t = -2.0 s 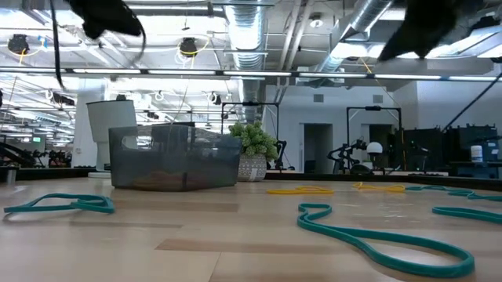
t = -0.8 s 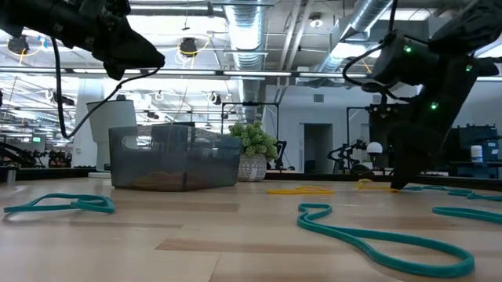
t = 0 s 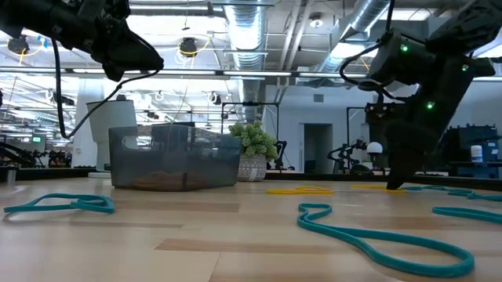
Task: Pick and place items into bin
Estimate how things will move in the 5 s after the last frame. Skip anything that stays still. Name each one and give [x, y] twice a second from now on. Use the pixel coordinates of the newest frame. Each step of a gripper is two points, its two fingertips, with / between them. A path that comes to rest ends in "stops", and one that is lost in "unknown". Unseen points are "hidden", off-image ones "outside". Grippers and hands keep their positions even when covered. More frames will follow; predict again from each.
yellow rubber band: [379, 189] [326, 143] [259, 69] [230, 103] [201, 137] [192, 146] [178, 163] [168, 177] stops
robot's left gripper: [164, 66]/[164, 63] [164, 66]/[164, 63] [164, 66]/[164, 63] [161, 75]/[162, 73] [159, 79]/[160, 77] [159, 79]/[160, 77] [158, 80]/[159, 79] [158, 81]/[159, 79] [169, 49]/[170, 46] outside outside
robot's right gripper: [390, 190]/[390, 189] [316, 106]/[316, 106] [248, 39]/[248, 39] [191, 74]/[191, 74] [198, 112]/[198, 112] [197, 116]/[201, 119] [186, 90]/[192, 97] [217, 57]/[221, 66] outside/[326, 10] outside/[401, 6] [443, 76]/[439, 84]

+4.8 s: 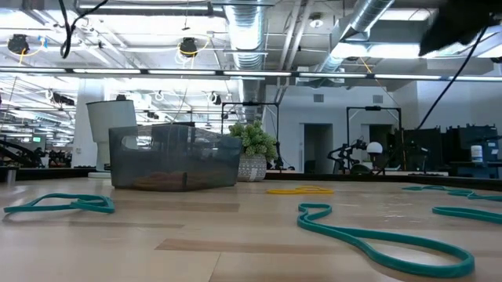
yellow rubber band: [300, 190] [300, 190] [300, 190] [300, 190] [300, 190] [299, 190] [297, 190] [269, 148] [224, 77] [198, 105] [178, 133]
robot's left gripper: outside [139, 3]/[140, 2] [141, 4]/[142, 3] [141, 5]/[142, 4] [141, 5]/[143, 4] [142, 5]/[143, 4] [142, 5]/[143, 4] [142, 5]/[143, 4] [142, 6]/[142, 5] [141, 24]/[141, 24] [142, 26]/[143, 25]
robot's right gripper: [423, 46]/[419, 54] [426, 104]/[427, 108] [449, 145]/[449, 144] [386, 163]/[385, 162] [326, 178]/[326, 177] [313, 196]/[313, 194] [309, 200]/[309, 200] [260, 141]/[260, 141] [206, 43]/[206, 43] [200, 28]/[200, 28] [176, 104]/[176, 104]

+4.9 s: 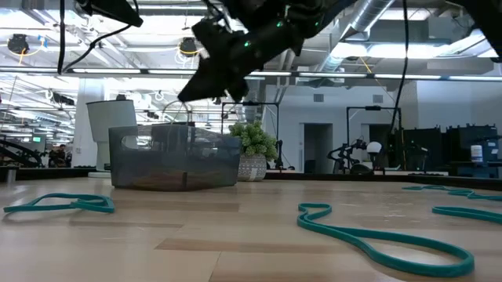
yellow rubber band: [177, 128] [179, 152] [175, 165] [170, 175] stops
teal rubber band: [63, 204] [63, 204] [63, 204] [63, 204] [63, 204] [63, 204] [63, 204] [75, 198] [102, 168] [159, 53] [177, 121]
robot's left gripper: [142, 26]/[143, 25] [142, 25]/[143, 24] [146, 21]/[145, 18] [137, 52]/[134, 49] [119, 164]/[112, 165] [107, 190]/[99, 191] [114, 191]/[100, 192] [116, 212]/[97, 218] [141, 140]/[141, 140] [161, 29]/[161, 29] [177, 101]/[177, 101]
robot's right gripper: [179, 97]/[179, 97] [184, 116]/[185, 116] [198, 75]/[201, 81] [262, 2]/[262, 11] [260, 31]/[260, 38] [257, 55]/[257, 62] [257, 55]/[257, 62] [258, 56]/[259, 63] [262, 57]/[262, 64] [327, 21]/[325, 29] [388, 17]/[382, 26]

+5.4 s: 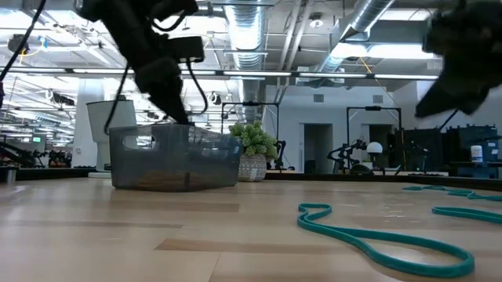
teal rubber band: [189, 149] [201, 147] [198, 153] [198, 159] [198, 172] stops
teal rubber band: [434, 189] [434, 189] [434, 189] [434, 189] [434, 189] [424, 183] [378, 154] [331, 124] [307, 117] [288, 115] [282, 103]
robot's left gripper: [190, 130]/[190, 130] [203, 120]/[203, 120] [198, 124]/[198, 124] [198, 124]/[199, 124] [214, 113]/[216, 113] [218, 109]/[220, 109] [219, 108]/[221, 107] [251, 80]/[252, 78] [284, 72]/[285, 71] [281, 84]/[282, 85] [275, 94]/[276, 95]
robot's right gripper: [417, 108]/[416, 114] [419, 141]/[421, 146] [418, 167]/[420, 169] [409, 148]/[412, 151] [433, 169]/[441, 168] [436, 186]/[444, 183] [433, 192]/[434, 192] [344, 130]/[344, 130] [295, 105]/[295, 105] [273, 85]/[273, 85] [270, 73]/[270, 73]

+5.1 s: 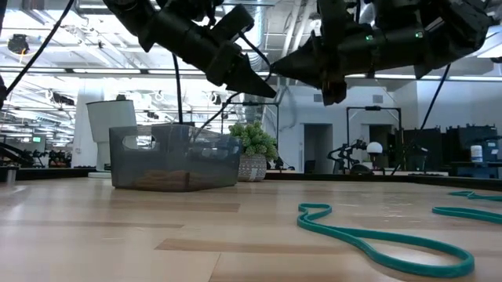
teal rubber band: [282, 100] [286, 111] [261, 122] [232, 136] [203, 150] [203, 159] [202, 167] stops
robot's left gripper: [274, 95]/[275, 96] [275, 94]/[275, 94] [268, 95]/[268, 95] [218, 63]/[218, 63] [203, 128]/[203, 128] [190, 147]/[190, 147] [200, 135]/[200, 136] [230, 83]/[230, 82] [232, 79]/[231, 78] stops
robot's right gripper: [270, 70]/[270, 70] [271, 80]/[271, 80] [282, 112]/[285, 117] [329, 146]/[329, 152] [360, 156]/[361, 163] [361, 174]/[361, 178] [362, 175]/[363, 179] [374, 121]/[374, 128] [486, 179]/[487, 179] outside [441, 155]/[441, 155]

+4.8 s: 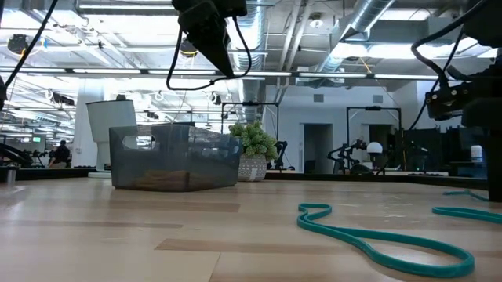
teal rubber band: [478, 196] [476, 196] [475, 197] [475, 197] [471, 197] [461, 197] [450, 190] [401, 159] [351, 127] [301, 99] [297, 109]
robot's left gripper: [231, 78]/[230, 77] [238, 67]/[237, 64] [240, 63]/[238, 59] [239, 63]/[236, 60] [238, 64]/[235, 61] [235, 66]/[232, 63] [235, 66]/[232, 63] [236, 66]/[233, 62] [261, 67]/[257, 63] [285, 54]/[283, 50] [287, 60]/[285, 57]
robot's right gripper: [499, 202]/[499, 202] [400, 100]/[400, 101] outside/[500, 170] [473, 186]/[475, 179] [492, 208]/[493, 201] outside [500, 211]/[500, 210] [450, 175]/[450, 175] [342, 83]/[342, 83] [294, 56]/[294, 56] [292, 59]/[292, 59]

